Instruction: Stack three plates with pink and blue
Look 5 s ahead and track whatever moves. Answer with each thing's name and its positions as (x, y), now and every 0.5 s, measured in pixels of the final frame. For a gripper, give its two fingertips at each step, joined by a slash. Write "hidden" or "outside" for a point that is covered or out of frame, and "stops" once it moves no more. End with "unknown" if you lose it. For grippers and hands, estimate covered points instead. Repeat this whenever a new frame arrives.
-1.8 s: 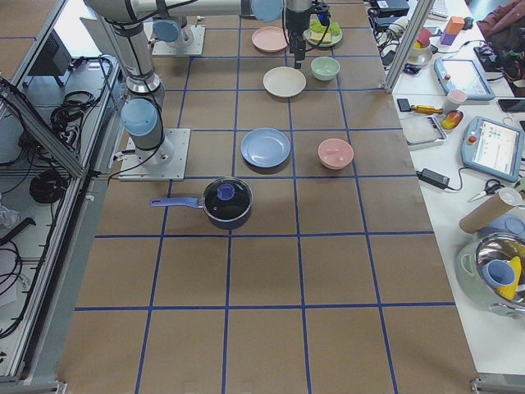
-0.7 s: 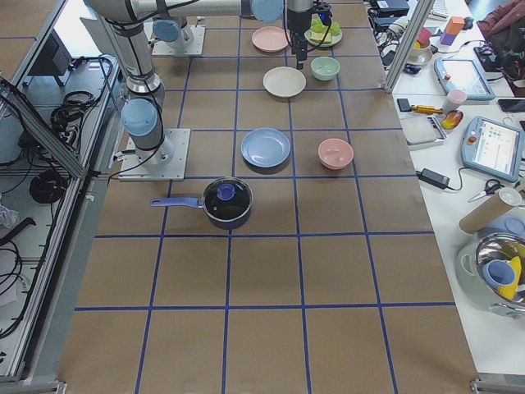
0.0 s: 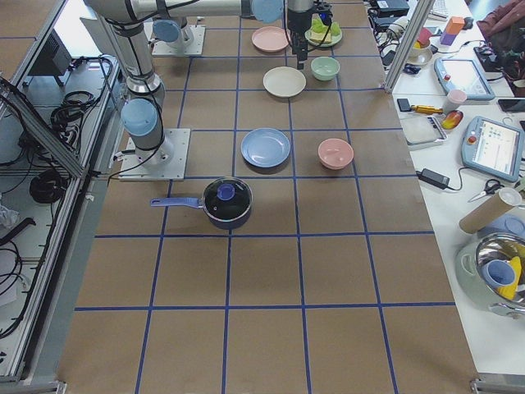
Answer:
pink plate: (270, 39) (270, 39) (270, 39) (270, 39) (270, 39) (270, 39) (271, 40) (273, 41) (276, 44) (282, 53) (284, 62)
robot's left gripper: outside outside outside/(276, 1) (271, 19)/(273, 29) (270, 39)/(270, 50) (269, 47)/(269, 54) (269, 51)/(269, 51) (271, 49)/(271, 49) (279, 48)/(279, 49) (284, 58)/(284, 58) (292, 68)/(292, 69)

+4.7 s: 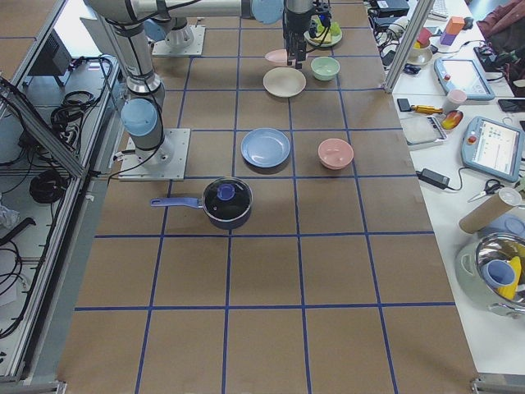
pink plate: (284, 57) (284, 66) (284, 74) (284, 79) stops
robot's left gripper: (289, 61)/(289, 62) (291, 74)/(291, 74) (289, 78)/(289, 79) (289, 72)/(292, 80) (299, 44)/(303, 55) outside/(305, 7) outside outside outside outside outside
robot's right gripper: (294, 53)/(299, 68) (294, 53)/(299, 68) (295, 55)/(299, 70) (293, 79)/(296, 96) (288, 105)/(291, 123) (284, 133)/(286, 150) (275, 149)/(277, 166) (271, 156)/(275, 171) (272, 159)/(274, 171) stops

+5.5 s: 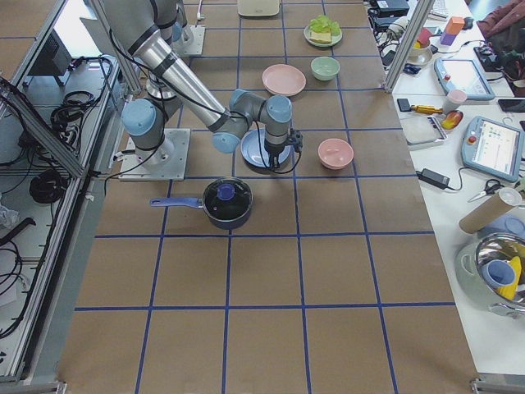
blue plate: (265, 148) (268, 146) (271, 143) (275, 141) (281, 126) (287, 111) (294, 95) (296, 87) (295, 80) (294, 74) (292, 74)
robot's right gripper: (272, 164)/(272, 170) (272, 166)/(272, 169) (274, 164)/(274, 165) (277, 158)/(278, 159) (279, 150)/(279, 151) (285, 130)/(285, 131) (290, 112)/(289, 113) (292, 97)/(292, 98) (293, 88)/(293, 88) (290, 84)/(289, 84) (285, 82)/(285, 83)

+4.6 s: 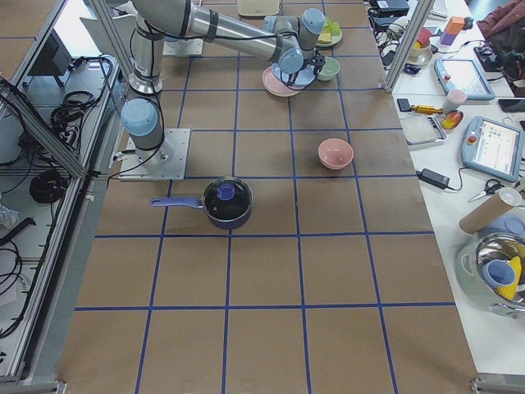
robot's right gripper: (289, 83)/(289, 84) (285, 83)/(284, 84) (284, 88)/(284, 89) (284, 87)/(284, 88) (284, 87)/(284, 87) (282, 86)/(282, 86) (284, 85)/(283, 87) (291, 79)/(288, 90) (307, 67)/(304, 80) (310, 62)/(308, 75) (300, 57)/(300, 70)

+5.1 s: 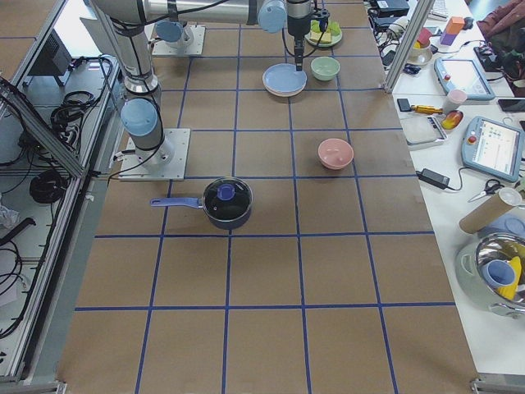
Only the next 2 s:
robot's right gripper: (297, 56)/(297, 69) (286, 53)/(287, 67) (280, 50)/(283, 66) stops

